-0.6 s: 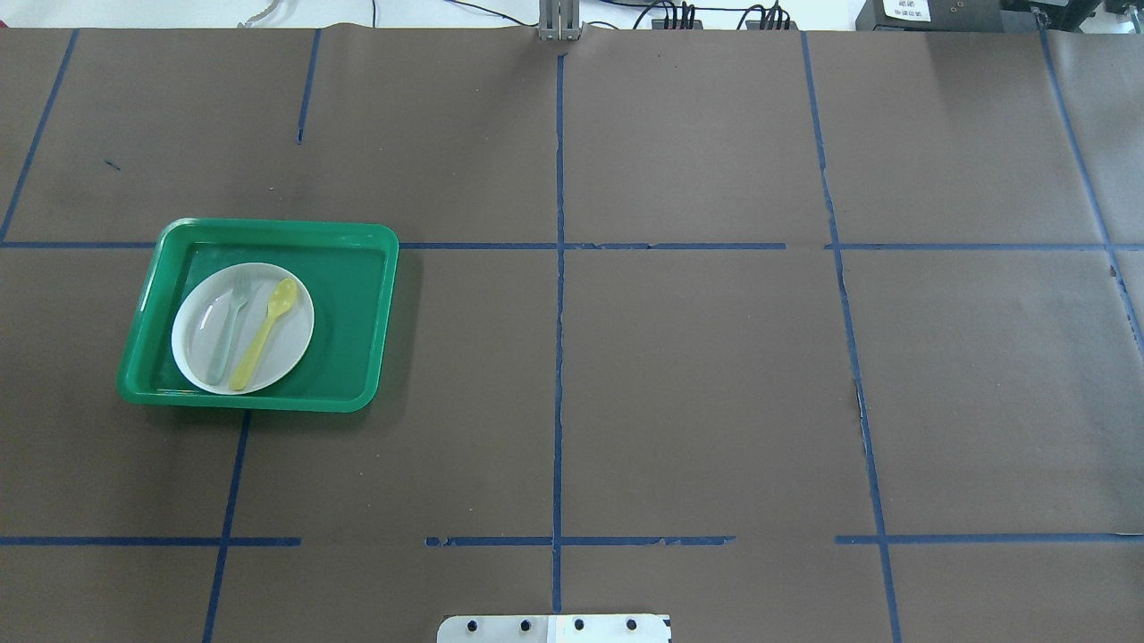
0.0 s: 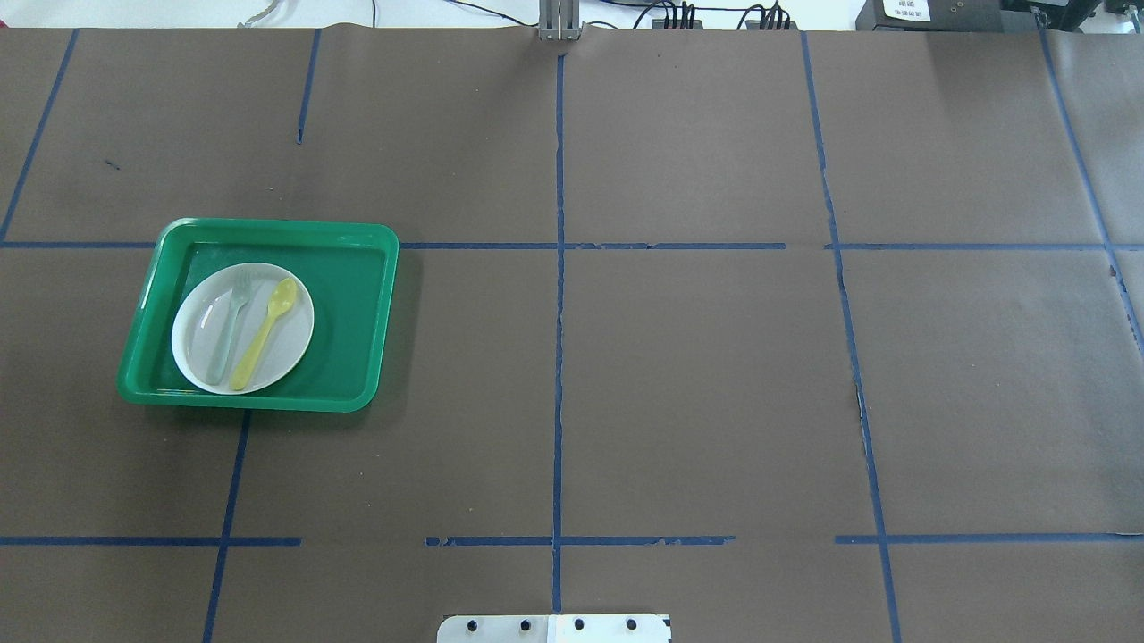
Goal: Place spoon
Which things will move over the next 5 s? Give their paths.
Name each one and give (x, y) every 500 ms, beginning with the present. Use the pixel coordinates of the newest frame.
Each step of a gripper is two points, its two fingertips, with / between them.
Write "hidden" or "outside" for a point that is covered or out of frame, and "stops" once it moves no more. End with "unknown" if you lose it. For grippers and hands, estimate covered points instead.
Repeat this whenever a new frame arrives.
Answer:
yellow plastic spoon: (265, 330) (265, 330) (265, 330) (265, 330) (265, 330) (265, 330) (263, 331) (264, 328) (276, 321) (295, 316) (331, 327)
robot's left gripper: outside outside (87, 237)/(138, 256) (203, 289)/(248, 310) (236, 309)/(279, 333) (251, 314)/(292, 338) (257, 323)/(284, 338) (265, 329)/(272, 333) (277, 318)/(286, 322) (312, 320)/(322, 320) (335, 328)/(345, 328)

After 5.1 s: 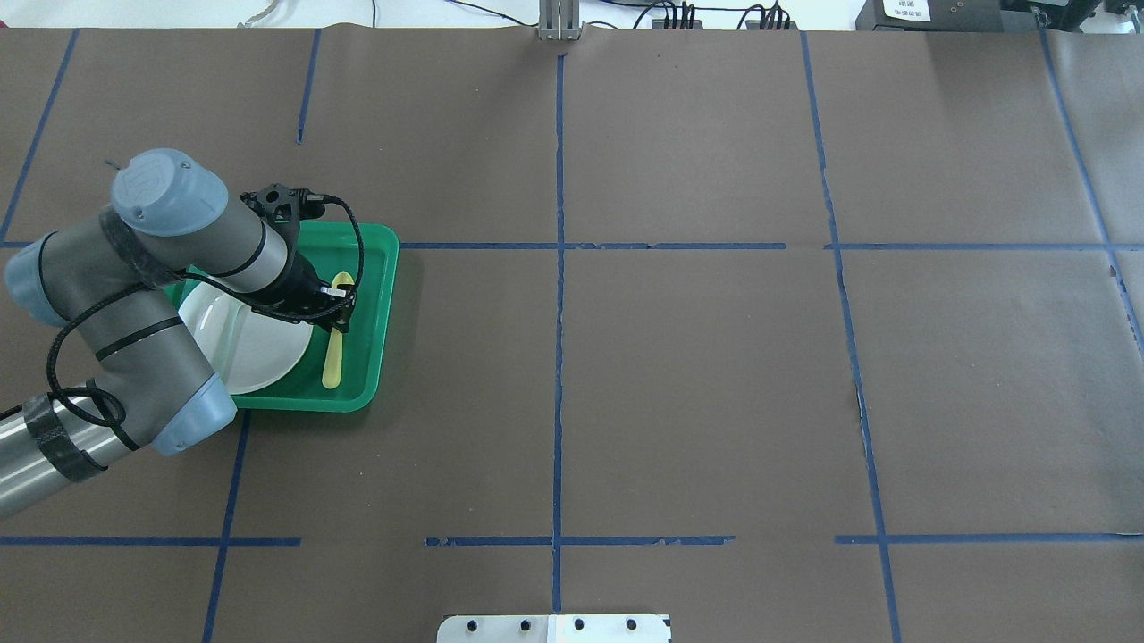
robot's left gripper: (336, 328)/(345, 328) (334, 329)/(345, 328) (296, 283)/(340, 283) (153, 179)/(205, 184) outside outside outside outside outside outside outside

